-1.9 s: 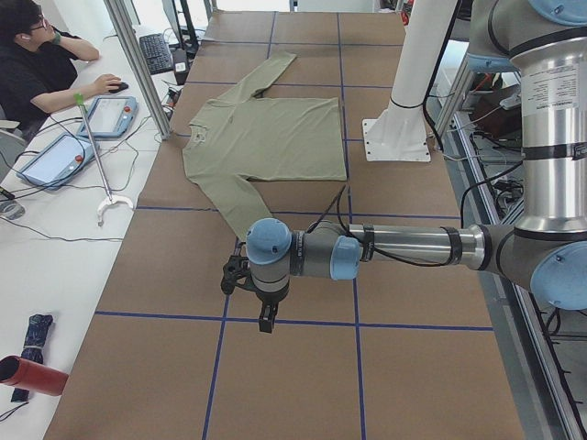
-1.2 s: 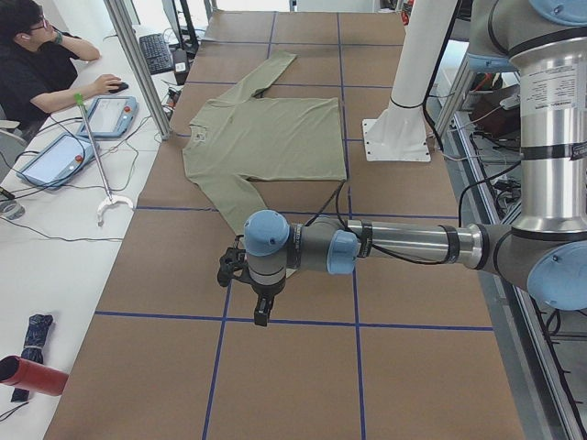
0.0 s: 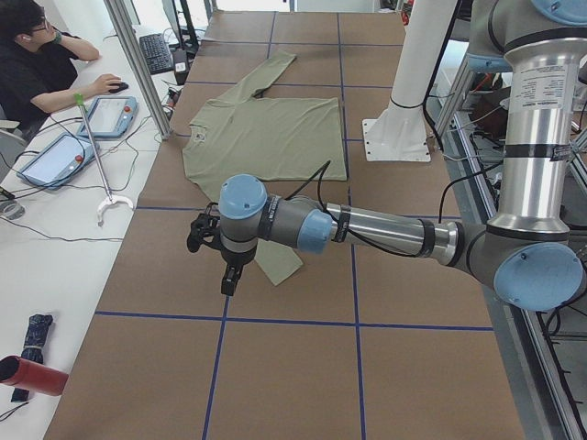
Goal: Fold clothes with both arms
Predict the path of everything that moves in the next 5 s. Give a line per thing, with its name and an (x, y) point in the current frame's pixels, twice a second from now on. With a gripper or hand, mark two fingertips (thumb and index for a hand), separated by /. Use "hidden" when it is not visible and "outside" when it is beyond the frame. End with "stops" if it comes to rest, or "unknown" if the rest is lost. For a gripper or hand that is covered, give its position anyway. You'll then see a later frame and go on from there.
hand on the left: (43, 32)/(39, 27) (43, 32)/(40, 27) (44, 32)/(40, 27) (44, 32)/(40, 27) (44, 32)/(40, 27) (44, 32)/(40, 27) (44, 30)/(41, 25) (44, 24)/(40, 16) (42, 16)/(38, 5) (41, 14)/(35, 4) (41, 12)/(34, 3)
robot's right gripper: (282, 3)/outside (275, 22)/(274, 15) (277, 43)/(277, 37) (280, 51)/(280, 45) (282, 52)/(282, 46) (282, 54)/(282, 48) (282, 54)/(282, 50) (280, 51)/(280, 50) (274, 41)/(274, 41) (265, 48)/(265, 47) (247, 72)/(247, 72)

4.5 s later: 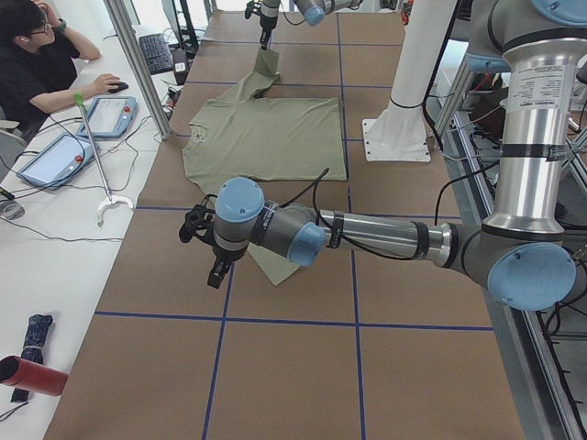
hand on the left: (41, 14)/(35, 4) (41, 11)/(34, 3) (40, 9)/(32, 2) (39, 7)/(31, 1) (39, 8)/(31, 2) (40, 12)/(31, 5) (43, 17)/(33, 9) (43, 19)/(33, 11) (43, 21)/(33, 13) stops
robot's left gripper: (217, 281)/(232, 251) (217, 281)/(233, 252) (218, 282)/(233, 253) (218, 284)/(233, 254) (219, 284)/(233, 254) (218, 284)/(233, 254) (214, 279)/(230, 250) (217, 269)/(233, 242) (251, 276)/(255, 247) (284, 272)/(284, 246) (296, 268)/(296, 245)
robot's right gripper: (264, 50)/(264, 49) (246, 73)/(246, 73) (232, 93)/(232, 92) (234, 115)/(234, 115) (232, 127)/(232, 127) (226, 136)/(228, 128) (221, 130)/(227, 115) (222, 92)/(226, 79) (234, 63)/(236, 52) (238, 59)/(238, 48) (239, 58)/(239, 47)

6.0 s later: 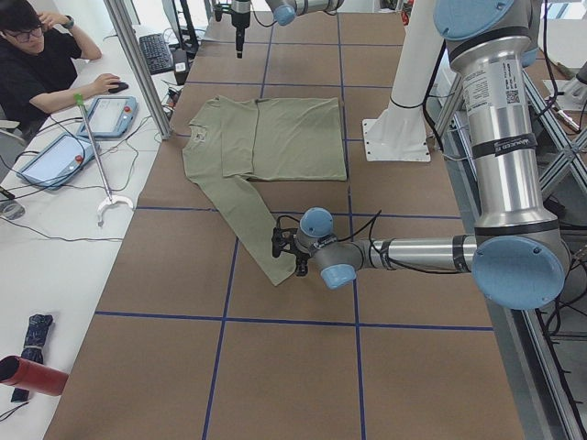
olive green long-sleeve shirt: (259, 158) (259, 158) (259, 158) (258, 155) (257, 151) (258, 146) (260, 143) stops
hand on the left: (42, 22)/(33, 16) (42, 22)/(33, 16) (42, 21)/(34, 16) (43, 14)/(38, 9) (44, 6)/(42, 2) stops
robot's left gripper: (297, 270)/(298, 249) (299, 272)/(300, 252) (300, 268)/(300, 259) (295, 252)/(296, 251) (265, 203)/(266, 202) (232, 145)/(232, 144) (218, 101)/(218, 100) (233, 85)/(234, 84) (248, 89)/(249, 88) (250, 95)/(257, 81) (252, 122)/(262, 107)
robot's right gripper: (240, 58)/(241, 47) (240, 58)/(241, 47) (240, 58)/(241, 47) (240, 57)/(241, 47) (241, 57)/(241, 46) (241, 56)/(241, 46) (240, 54)/(241, 43) (240, 47)/(242, 37) (242, 46)/(243, 36) (242, 48)/(243, 38) (249, 62)/(251, 53)

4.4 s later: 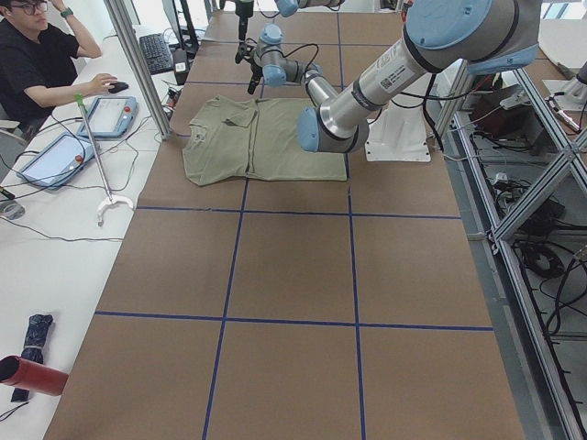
hand on the left: (49, 2)/(44, 0) (48, 2)/(42, 0) (43, 5)/(38, 1) (39, 7)/(34, 2) (39, 12)/(32, 6) (39, 16)/(30, 10) (39, 21)/(28, 14) stops
robot's left gripper: (251, 93)/(257, 80) (250, 116)/(259, 101) (265, 141)/(274, 123) (289, 156)/(293, 135) (323, 174)/(321, 153) (337, 184)/(333, 164) (343, 178)/(340, 161) (344, 179)/(341, 164) (344, 182)/(341, 168) (344, 180)/(341, 168) (343, 175)/(342, 174)
robot's right gripper: (242, 47)/(243, 37) (246, 58)/(247, 48) (271, 74)/(273, 65) (299, 77)/(302, 69) (313, 84)/(317, 77) (317, 84)/(320, 78) stops

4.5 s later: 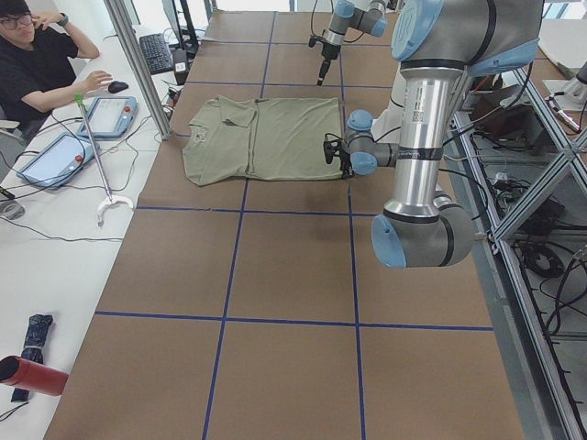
olive green long-sleeve shirt: (261, 140) (261, 140) (261, 139) (259, 139) (258, 138) (258, 138) (258, 138) (258, 137) (265, 135) (288, 134) (282, 137)
hand on the left: (39, 24)/(27, 18) (39, 22)/(27, 15) (39, 20)/(27, 13) (39, 19)/(28, 11) (39, 18)/(28, 10) (38, 17)/(27, 9) (38, 16)/(27, 8) (38, 14)/(28, 6) (39, 10)/(31, 2) stops
robot's left gripper: (344, 179)/(341, 169) (343, 175)/(342, 173) (341, 164)/(341, 163) (337, 153)/(337, 152) (337, 148)/(337, 147) (337, 148)/(337, 146) (337, 146)/(337, 145) (338, 146)/(337, 144) (346, 138)/(346, 137) (367, 112)/(366, 110) (321, 125)/(321, 124)
robot's right gripper: (319, 86)/(321, 80) (319, 86)/(321, 80) (319, 88)/(324, 82) (324, 91)/(329, 86) (330, 98)/(334, 92) (334, 102)/(337, 96) (334, 104)/(337, 98) (335, 102)/(335, 101) (340, 83)/(340, 83) (348, 56)/(349, 55) (314, 69)/(314, 68)

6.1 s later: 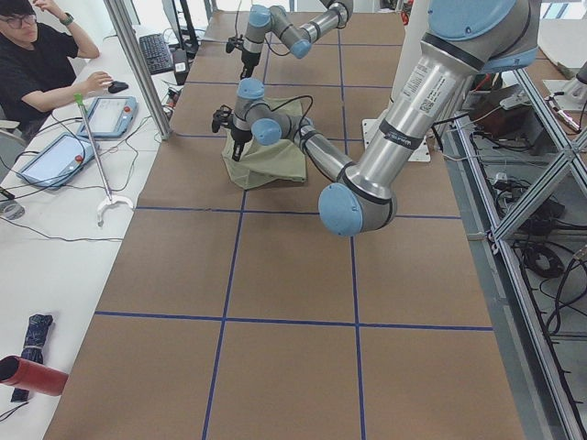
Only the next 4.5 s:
hand on the left: (39, 8)/(30, 2) (39, 12)/(30, 5) (40, 17)/(30, 9) stops
robot's left gripper: (237, 160)/(237, 159) (235, 171)/(236, 170) (238, 172)/(239, 171) (241, 169)/(246, 157) (275, 170)/(279, 151) (292, 184)/(294, 165) (295, 186)/(297, 170) (297, 181)/(298, 175) (297, 179)/(297, 178) (265, 198)/(265, 197)
robot's right gripper: (245, 88)/(245, 87) (236, 92)/(236, 92) stops

